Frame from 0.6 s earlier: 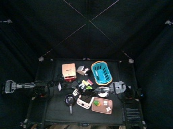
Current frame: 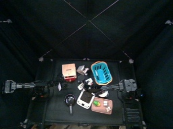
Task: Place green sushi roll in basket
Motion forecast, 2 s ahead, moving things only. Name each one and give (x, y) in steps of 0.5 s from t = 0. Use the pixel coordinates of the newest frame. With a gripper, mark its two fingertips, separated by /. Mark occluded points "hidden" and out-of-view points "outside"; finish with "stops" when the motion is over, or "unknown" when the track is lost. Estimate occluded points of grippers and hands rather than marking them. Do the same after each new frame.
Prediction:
white slotted spatula: (85, 84) (98, 78) (104, 74) stops
robot's right gripper: (79, 82)/(83, 79) (92, 74)/(96, 73) (97, 72)/(102, 71) (98, 73)/(102, 72) (99, 73)/(103, 73)

